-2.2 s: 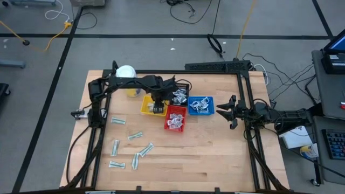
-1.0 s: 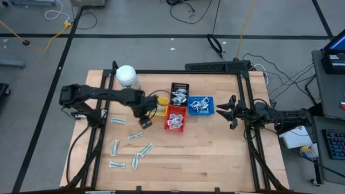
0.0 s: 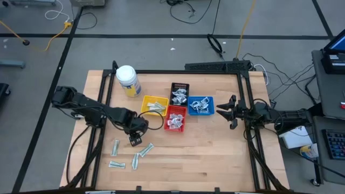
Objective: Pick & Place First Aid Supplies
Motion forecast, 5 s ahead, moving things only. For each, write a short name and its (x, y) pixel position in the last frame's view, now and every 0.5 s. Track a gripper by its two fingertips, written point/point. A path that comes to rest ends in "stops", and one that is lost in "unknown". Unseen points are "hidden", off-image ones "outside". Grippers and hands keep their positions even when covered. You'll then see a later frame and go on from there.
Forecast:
white and green sachet: (135, 136) hidden hidden hidden hidden hidden hidden hidden hidden (155, 106) (155, 106)
robot's left gripper: (134, 132)/(137, 138) (135, 133)/(137, 139) (138, 136)/(138, 136) (134, 137)/(134, 137) (132, 131)/(132, 131) (142, 119)/(142, 119) (152, 106)/(152, 106) (155, 107)/(155, 107) (155, 108)/(155, 109) (156, 102)/(157, 108) (155, 102)/(160, 106)

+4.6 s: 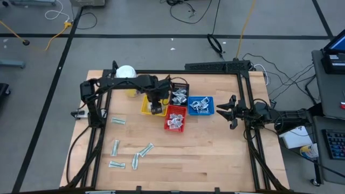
white and green sachet: (146, 150) (146, 150) (146, 150) (146, 150) (146, 150) (146, 150) hidden hidden (146, 145) (148, 134) (151, 121)
robot's left gripper: (157, 101)/(158, 107) (155, 103)/(160, 106) (153, 117)/(157, 121) (149, 133)/(153, 138) (144, 144)/(148, 149) (146, 146)/(149, 151) (148, 148)/(149, 151) (146, 149)/(146, 149) (145, 147)/(145, 147) (146, 135)/(146, 135) (147, 109)/(147, 109)

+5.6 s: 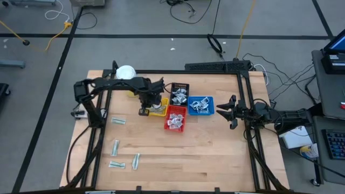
robot's left gripper: (149, 106)/(149, 106) (152, 105)/(152, 107) (154, 100)/(154, 108) (149, 94)/(155, 99) (143, 105)/(151, 109) (139, 123)/(147, 128) (132, 140)/(140, 146) (132, 151)/(140, 156) (135, 153)/(142, 158) (140, 154)/(140, 154) (143, 152)/(143, 152)

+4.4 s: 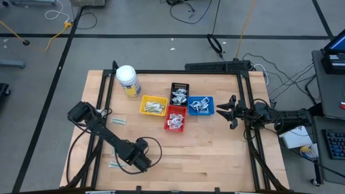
robot's left gripper: (139, 155)/(139, 155) (143, 153)/(143, 153) (146, 144)/(146, 144) (152, 118)/(152, 118) (153, 104)/(153, 104) (160, 105)/(160, 105) (161, 101)/(159, 108) (160, 103)/(158, 110) (154, 133)/(152, 141) (138, 162)/(134, 171) (128, 167)/(123, 175)

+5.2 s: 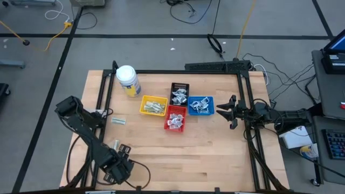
robot's left gripper: (124, 162)/(120, 171) (122, 163)/(118, 171) (125, 162)/(122, 171) (124, 162)/(123, 163) (124, 159)/(124, 159) (125, 148)/(125, 148) (139, 124)/(139, 124) (148, 108)/(148, 108) (154, 104)/(154, 105) (155, 102)/(155, 108) (153, 96)/(157, 104)

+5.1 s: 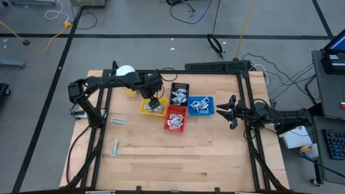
robot's left gripper: (152, 95)/(157, 102) (144, 97)/(151, 101) (129, 118)/(136, 121) (118, 133)/(126, 136) (115, 137)/(122, 140) (113, 141)/(121, 145) (119, 145)/(121, 146) (120, 143)/(121, 143) (122, 148)/(122, 148) (131, 138)/(131, 139) (138, 112)/(138, 112)

